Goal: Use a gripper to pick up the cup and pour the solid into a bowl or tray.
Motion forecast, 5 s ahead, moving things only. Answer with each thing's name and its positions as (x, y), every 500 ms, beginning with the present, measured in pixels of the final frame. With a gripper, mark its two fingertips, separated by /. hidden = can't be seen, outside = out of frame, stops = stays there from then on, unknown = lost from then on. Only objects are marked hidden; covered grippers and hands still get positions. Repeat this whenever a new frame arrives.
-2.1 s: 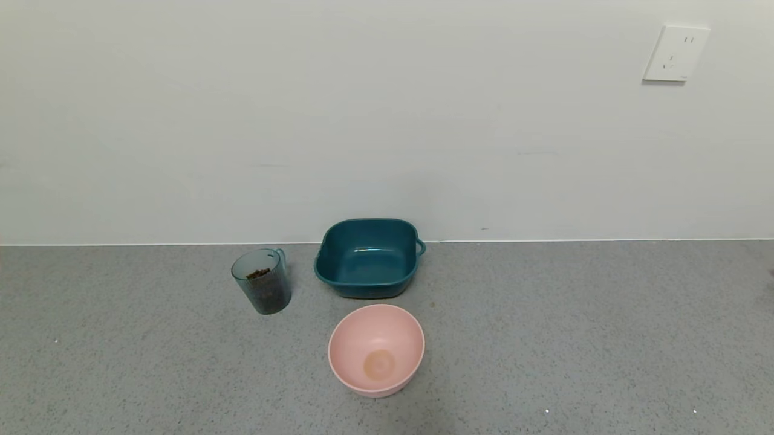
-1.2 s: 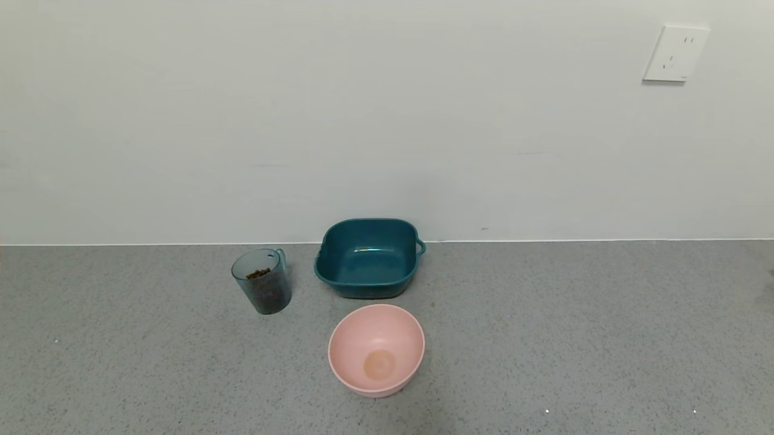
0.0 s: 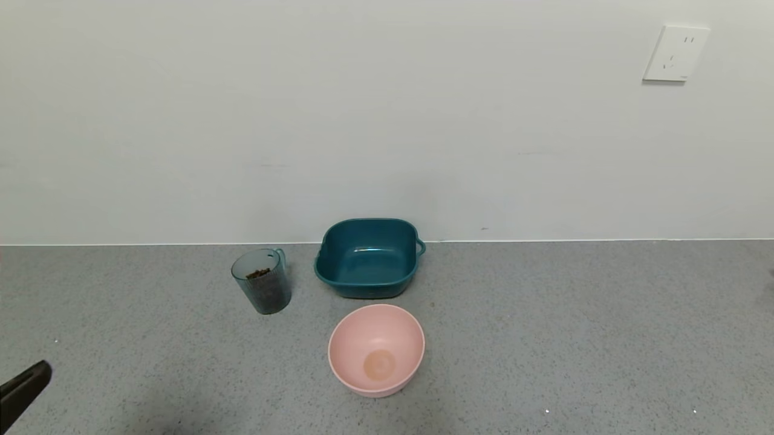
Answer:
robot's left gripper: outside/(30, 362) (58, 316)/(148, 333) (141, 315)/(212, 327) (191, 310)/(250, 315) (220, 308)/(273, 310) (232, 301)/(282, 301) (240, 305)/(288, 304) (241, 297)/(288, 296) (243, 284)/(290, 283) (244, 280)/(290, 278) (249, 281)/(289, 279)

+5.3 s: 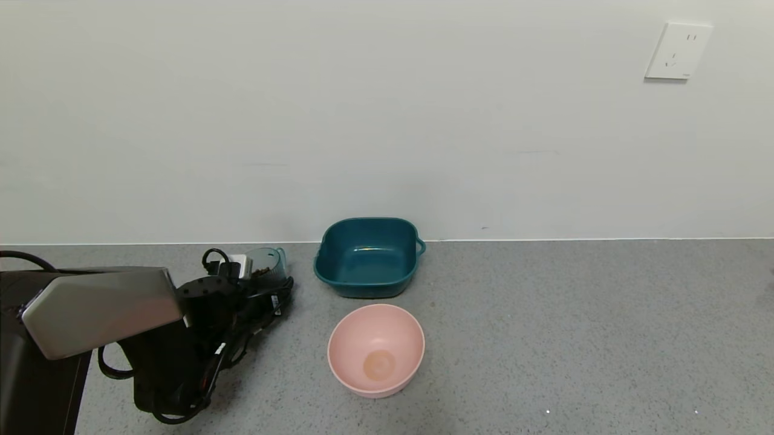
translucent blue cup: (264, 280) (258, 274) (251, 264) (239, 232) (249, 203) (273, 203) (296, 206) (305, 214) (313, 221) stops
brown pellets: (266, 289) (260, 283) (253, 274) (239, 250) hidden hidden hidden hidden hidden hidden (323, 236)
robot's left gripper: (251, 281)/(286, 279) (249, 280)/(285, 279) (236, 269)/(275, 267) (213, 234)/(259, 241) (222, 194)/(269, 210) (236, 180)/(278, 202) (269, 191)/(302, 217) (289, 198)/(315, 227) (297, 202)/(315, 234) (301, 205)/(312, 239) (299, 198)/(305, 233)

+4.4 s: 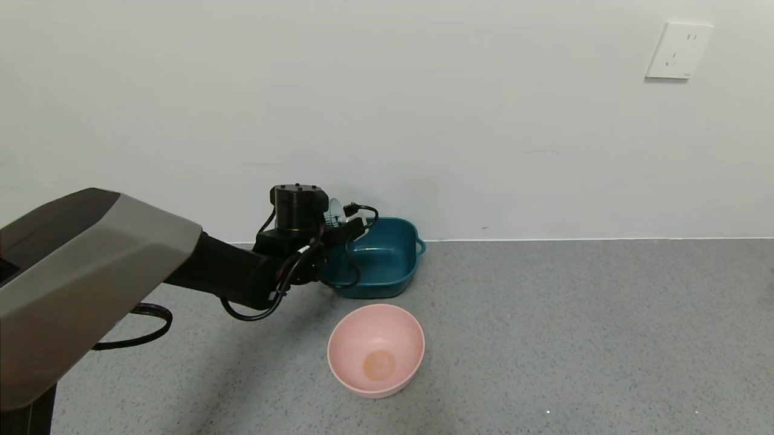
translucent blue cup: (316, 225) (313, 222) (313, 226) (313, 227) (312, 226) (312, 225) (312, 226) (311, 225) (310, 224) (307, 220) (301, 216)
brown pellets: hidden (319, 233) (343, 254) (359, 266) (364, 269) stops
robot's left gripper: (300, 205)/(312, 239) (299, 199)/(306, 233) (300, 203)/(302, 238) (302, 204)/(304, 238) (302, 203)/(303, 237) (303, 201)/(303, 236) (303, 201)/(303, 236) (303, 202)/(303, 236) (302, 197)/(304, 232) (297, 197)/(303, 231) (282, 189)/(298, 224)

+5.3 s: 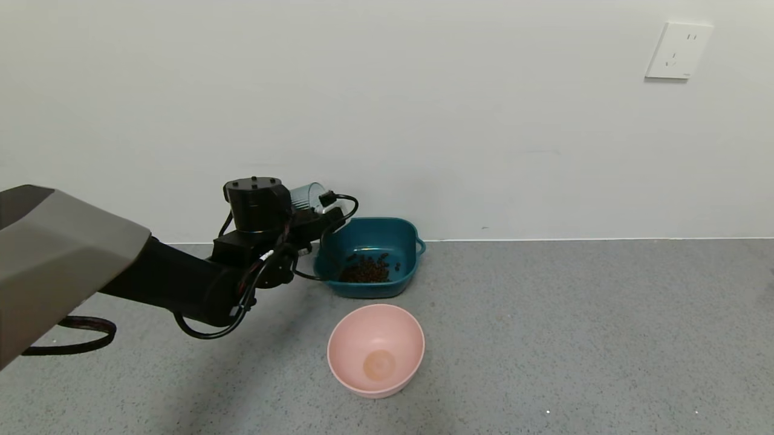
translucent blue cup: (298, 214) (274, 226) (264, 230) (259, 228) (258, 242) (258, 256) (259, 269) (262, 274) stops
robot's left gripper: (278, 192)/(297, 226) (260, 208)/(283, 241) (241, 223)/(275, 249) (244, 226)/(286, 234) (246, 238)/(286, 241) (241, 257)/(278, 255) (247, 271)/(282, 270) (246, 275)/(284, 273) (244, 276)/(287, 275) (238, 274)/(285, 273) (215, 251)/(270, 251)

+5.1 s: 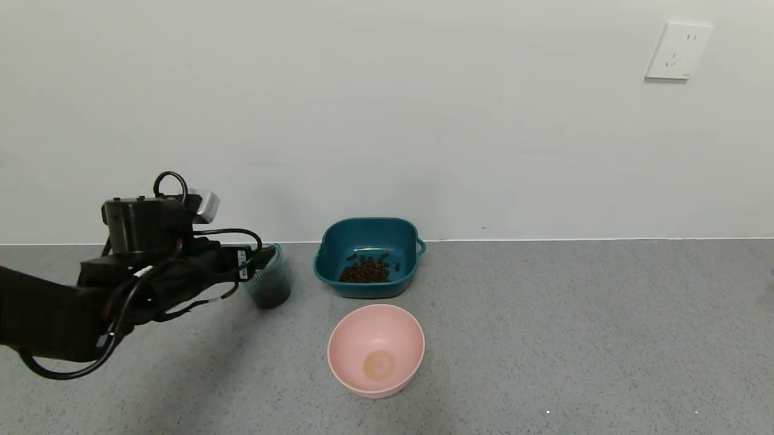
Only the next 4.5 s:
robot's left gripper: (211, 246)/(268, 246) (142, 204)/(217, 207) (7, 248)/(100, 258) outside outside outside outside outside outside outside

